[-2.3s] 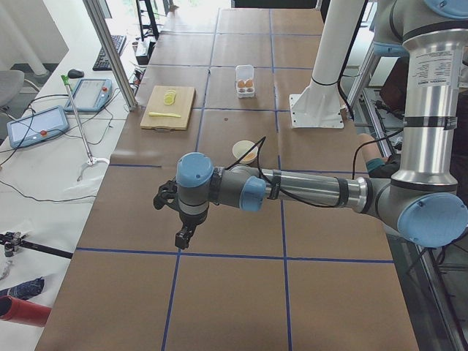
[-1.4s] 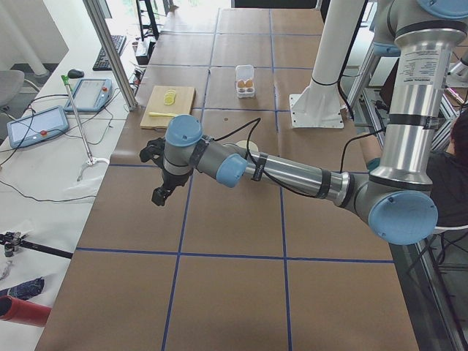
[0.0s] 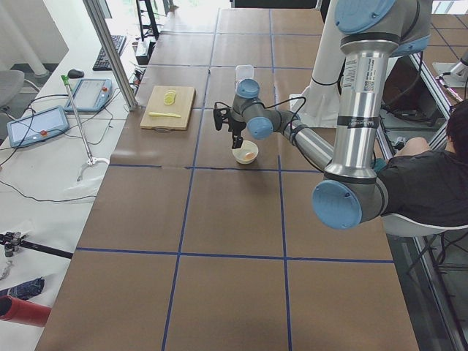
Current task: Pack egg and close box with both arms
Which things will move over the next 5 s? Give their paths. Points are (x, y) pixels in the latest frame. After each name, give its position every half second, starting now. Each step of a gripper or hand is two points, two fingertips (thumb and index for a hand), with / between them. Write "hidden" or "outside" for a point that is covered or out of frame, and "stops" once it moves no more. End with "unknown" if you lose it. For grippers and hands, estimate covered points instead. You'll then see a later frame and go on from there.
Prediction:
robot's left gripper: (234, 148)/(230, 132) (240, 151)/(237, 138) (241, 152)/(238, 141) (243, 154)/(240, 143) (245, 156)/(242, 145) (247, 157)/(244, 147) (248, 159)/(246, 149) stops

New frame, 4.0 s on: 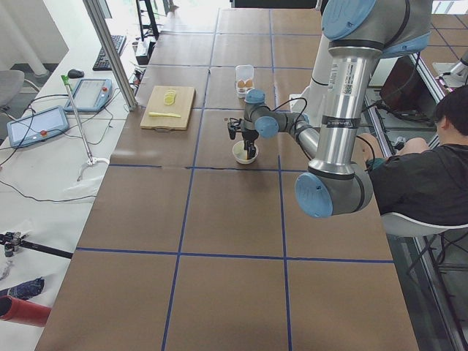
brown egg: (249, 156) (249, 156) (249, 156) (249, 156) (249, 150) (249, 144) (247, 134) (239, 112) (235, 94) (239, 88) (242, 84)
robot's left gripper: (249, 160)/(246, 150) (248, 160)/(246, 151) (248, 160)/(246, 151) (248, 159)/(246, 152) (249, 159)/(247, 152) (248, 155)/(247, 148) (248, 141)/(246, 135) (238, 116)/(237, 108) (236, 99)/(236, 92) (240, 89)/(241, 81) (243, 89)/(244, 82)

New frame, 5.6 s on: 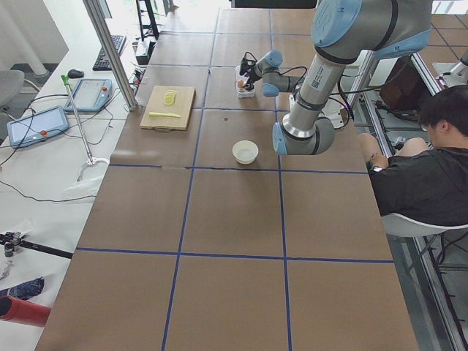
person's hand: (380, 154)/(371, 159) (379, 152)/(370, 156) (378, 150)/(370, 153) (379, 148)/(370, 151) (380, 149)/(371, 152) (381, 151)/(372, 152) (382, 152)/(374, 153) (372, 141)/(363, 142) outside outside outside
robot's left gripper: (244, 87)/(245, 78) (244, 82)/(246, 67) (235, 84)/(239, 69) (221, 88)/(227, 74) (199, 98)/(208, 86) (186, 105)/(197, 94) (180, 103)/(193, 93) (180, 104)/(193, 93) (180, 106)/(193, 95) (182, 121)/(195, 110) (169, 146)/(185, 135)
robot's right gripper: (231, 2)/outside (231, 2)/outside (230, 4)/outside (229, 19)/(231, 15) (237, 37)/(238, 35) (242, 53)/(242, 53) (244, 68)/(244, 68) (245, 78)/(245, 78) (241, 83)/(241, 83) (235, 76)/(235, 77) (214, 51)/(215, 50)

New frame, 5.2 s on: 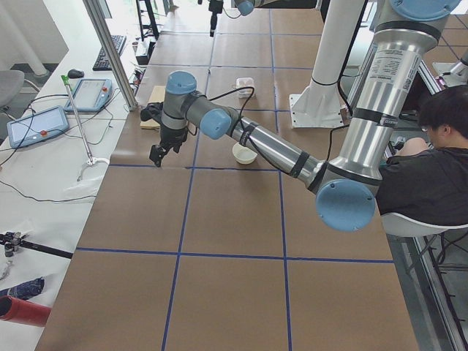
person's hand: outside outside outside (374, 141)/(366, 147) (372, 139)/(364, 144) (369, 137)/(362, 140) (369, 137)/(361, 138) stops
robot's left gripper: (159, 163)/(177, 151) (145, 199)/(164, 184) (144, 236)/(167, 220) (164, 261)/(185, 242) (172, 260)/(189, 237) (180, 241)/(194, 218) (184, 241)/(197, 218) (185, 242)/(198, 218) (183, 243)/(196, 219) (178, 241)/(189, 217) (178, 241)/(188, 216)
robot's right gripper: (212, 39)/(212, 37) (219, 18)/(216, 13) (227, 5)/(224, 0) (234, 5)/outside (240, 4)/outside (241, 2)/outside (241, 1)/outside outside stops

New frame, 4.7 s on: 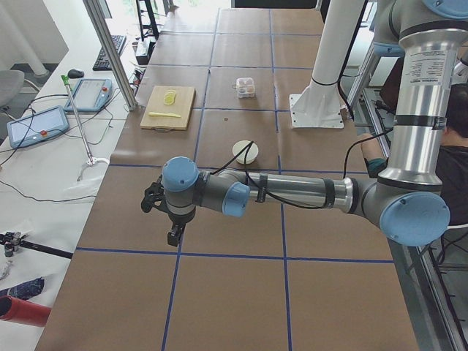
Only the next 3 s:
person's hand: (369, 136)/(360, 137) (369, 136)/(360, 137) (369, 136)/(360, 137) (369, 136)/(360, 137) (369, 136)/(360, 137) (374, 140)/(367, 140) (380, 145)/(375, 144)

